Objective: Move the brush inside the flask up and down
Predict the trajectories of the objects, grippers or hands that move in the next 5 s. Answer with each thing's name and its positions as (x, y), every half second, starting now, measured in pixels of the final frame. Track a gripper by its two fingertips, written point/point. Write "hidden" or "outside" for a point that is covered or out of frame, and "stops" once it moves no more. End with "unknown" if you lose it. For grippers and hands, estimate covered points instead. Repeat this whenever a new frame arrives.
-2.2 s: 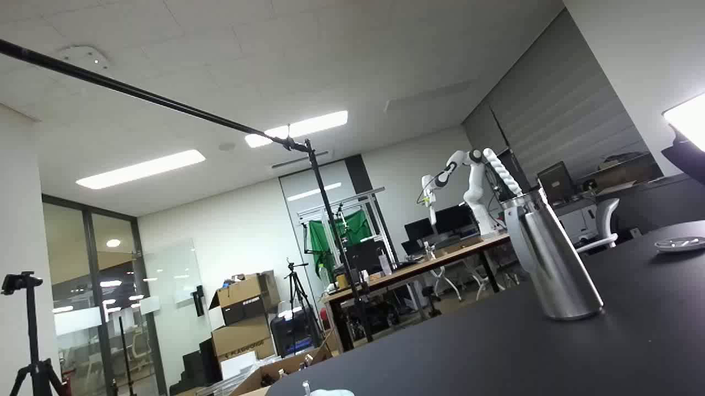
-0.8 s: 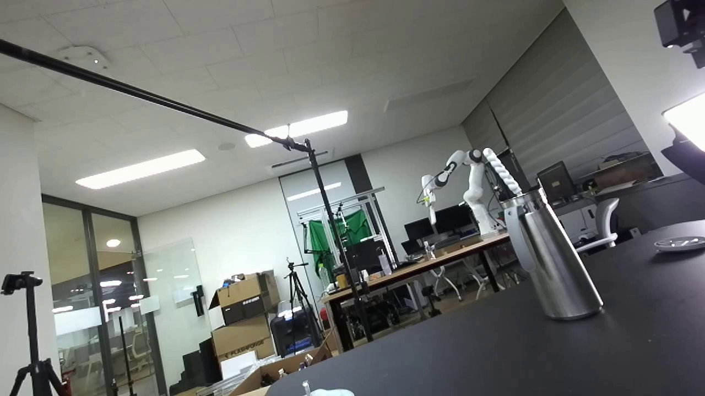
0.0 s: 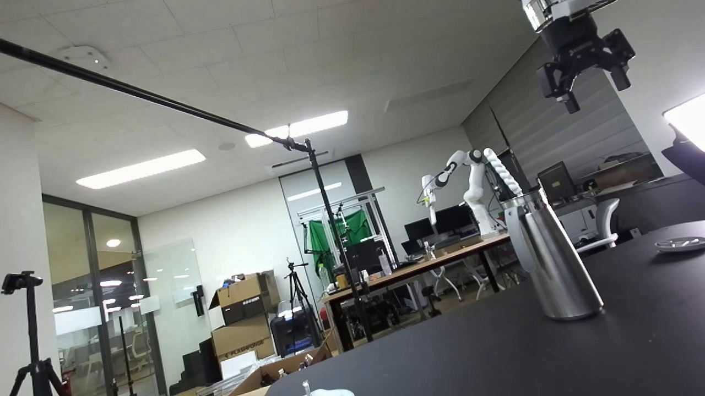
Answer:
gripper: (622, 89)/(577, 110) (619, 92)/(575, 113) (618, 95)/(572, 119) (569, 117)/(524, 141) (539, 128)/(499, 150) (529, 145)/(492, 168) (527, 156)/(490, 179) (523, 162)/(488, 183) (515, 173)/(498, 183) (503, 179)/(496, 182) (517, 174)/(510, 176)

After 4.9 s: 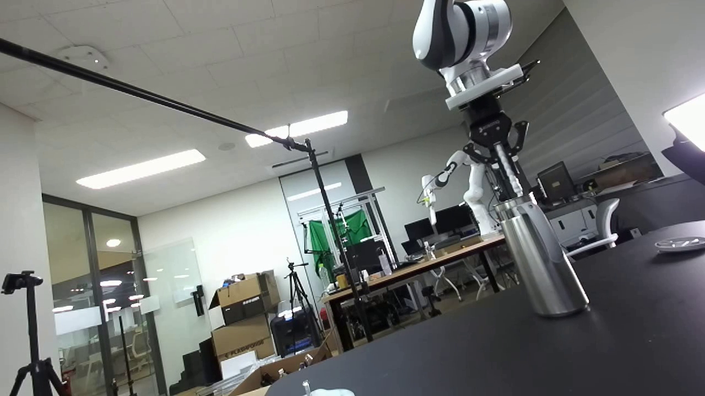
white-handled bottle brush: (529, 218) (537, 203) (538, 198) (538, 199) (538, 199) (540, 206) (519, 166) (538, 186) (535, 180) (521, 154) (542, 185)
stainless steel flask: (541, 259) (547, 255) (550, 253) (550, 252) (550, 251) (550, 251) (550, 251) (551, 251) (555, 249) (559, 247) (567, 244)
gripper: (513, 176)/(506, 179) (529, 157)/(522, 160) (509, 136)/(503, 139) (493, 113)/(487, 115) (516, 150)/(511, 152) (525, 163)/(519, 165) (499, 111)/(494, 113) (528, 138)/(522, 140) (529, 143)/(524, 145) (513, 103)/(508, 105) (535, 140)/(530, 142)

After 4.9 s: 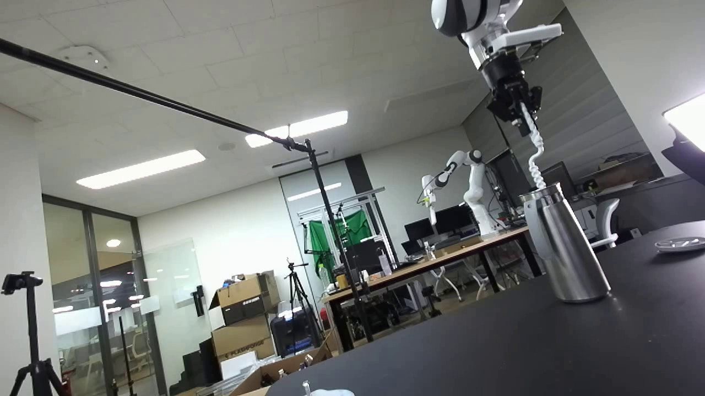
white-handled bottle brush: (540, 181) (557, 205) (554, 191) (551, 178) (563, 198) (544, 163) (544, 163) (563, 191) (561, 181) (546, 152) (551, 163)
stainless steel flask: (565, 244) (577, 241) (578, 241) (578, 241) (579, 241) (580, 241) (581, 241) (585, 240) stops
gripper: (533, 134)/(527, 135) (543, 161)/(538, 163) (522, 121)/(517, 122) (536, 130)/(530, 131) (551, 158)/(545, 159) (522, 106)/(516, 107) (530, 117)/(524, 118) (549, 157)/(544, 158) (551, 135)/(546, 136) (532, 102)/(527, 103) (534, 100)/(529, 101)

